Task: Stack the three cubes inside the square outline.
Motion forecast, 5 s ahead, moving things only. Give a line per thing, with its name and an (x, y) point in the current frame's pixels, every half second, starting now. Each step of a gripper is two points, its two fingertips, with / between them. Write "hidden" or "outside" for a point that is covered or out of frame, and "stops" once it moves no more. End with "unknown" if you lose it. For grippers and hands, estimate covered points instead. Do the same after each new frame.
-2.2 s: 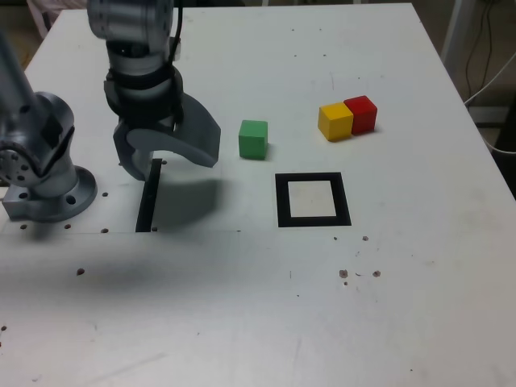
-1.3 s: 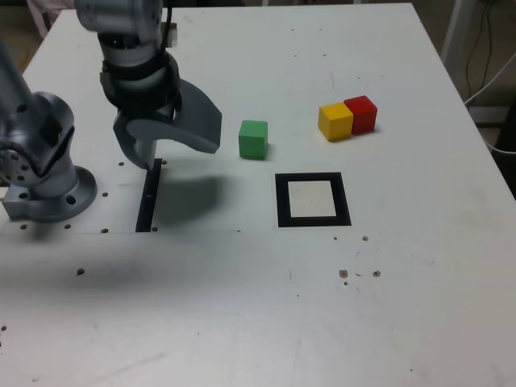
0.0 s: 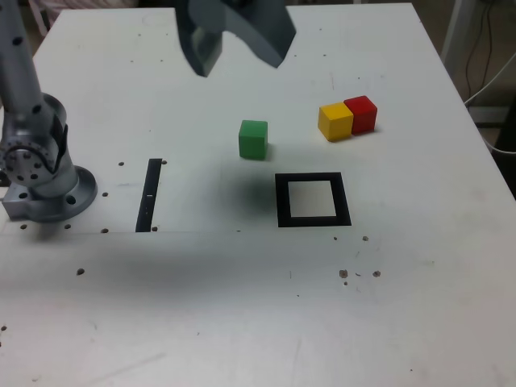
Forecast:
gripper: (284, 86)/(213, 69) (342, 53)/(274, 41) (372, 54)/(309, 37) (391, 70)/(339, 43) (390, 82)/(354, 43) (394, 90)/(362, 47) (384, 96)/(356, 53) (377, 120)/(353, 78) (376, 132)/(353, 88) (372, 140)/(350, 98) (371, 139)/(353, 102)

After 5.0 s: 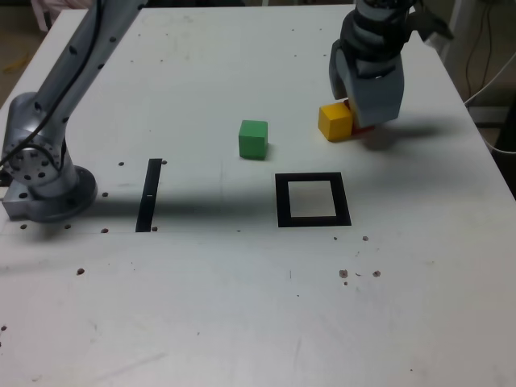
red cube: (360, 115) (360, 116) (363, 117) (367, 116) (362, 110) (334, 114) (308, 136) (308, 160) (311, 179) (311, 190) (311, 195)
gripper: (371, 139)/(353, 102) (371, 137)/(357, 109) (374, 135)/(364, 118) (378, 133)/(368, 117) (390, 111)/(378, 99) (353, 126)/(337, 115) (315, 144)/(295, 136) (321, 163)/(300, 160) (320, 184)/(299, 182) (319, 194)/(298, 192) (320, 200)/(297, 197)

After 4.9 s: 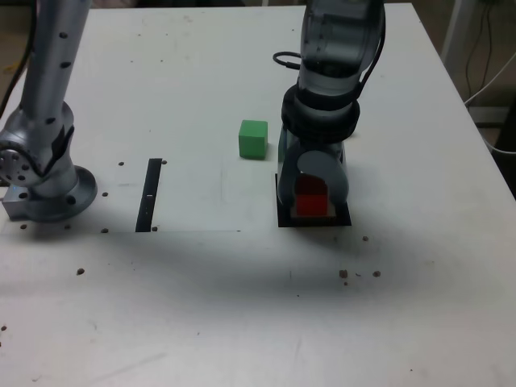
gripper: (319, 200)/(298, 198) (340, 202)/(283, 193) (358, 200)/(290, 192) (345, 171)/(275, 165) (341, 140)/(270, 135) (333, 100)/(265, 92) (347, 103)/(280, 99) (362, 110)/(302, 111) (368, 115)/(316, 122) (364, 117)/(315, 124) (352, 127)/(311, 132)

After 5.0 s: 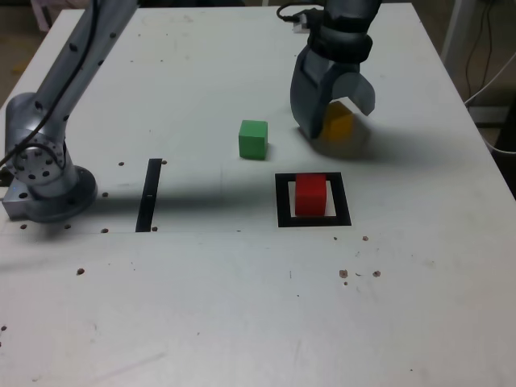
yellow cube: (335, 121) (336, 121) (337, 122) (329, 115) (321, 108) (298, 103) (298, 115) (310, 143) (307, 153) (306, 164) (311, 168)
gripper: (352, 127)/(311, 132) (349, 127)/(315, 131) (350, 130)/(319, 135) (342, 130)/(319, 134) (327, 117)/(310, 119) (306, 119)/(282, 117) (308, 128)/(284, 127) (319, 157)/(295, 156) (313, 163)/(291, 161) (312, 177)/(289, 175) (318, 181)/(295, 179)

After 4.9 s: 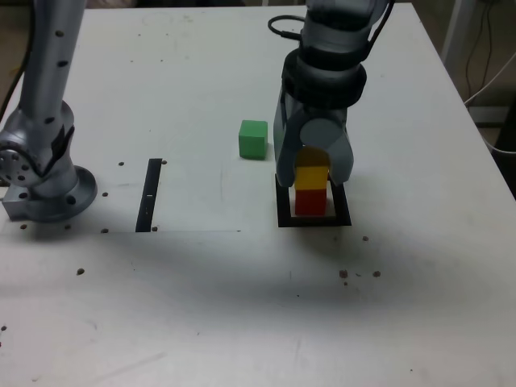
gripper: (317, 180)/(295, 178) (319, 184)/(297, 182) (318, 187)/(295, 185) (328, 188)/(297, 185) (361, 183)/(290, 176) (362, 170)/(290, 165) (323, 140)/(250, 138) (255, 119)/(187, 111) (253, 143)/(190, 125) (278, 146)/(218, 133) (275, 156)/(231, 148)

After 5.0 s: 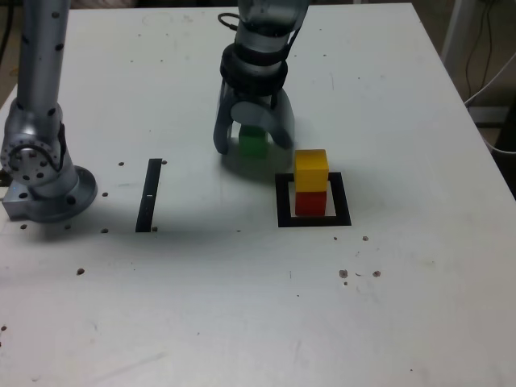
green cube: (253, 139) (253, 139) (252, 139) (259, 125) (265, 108) (288, 114) (302, 136) (306, 143) (307, 146) stops
gripper: (275, 156)/(231, 148) (262, 150)/(240, 146) (256, 150)/(241, 147) (257, 139)/(248, 138) (266, 117)/(255, 116) (286, 129)/(274, 128) (303, 150)/(291, 149) (311, 156)/(292, 154) (351, 161)/(290, 154) (362, 159)/(286, 150) (361, 150)/(283, 143)

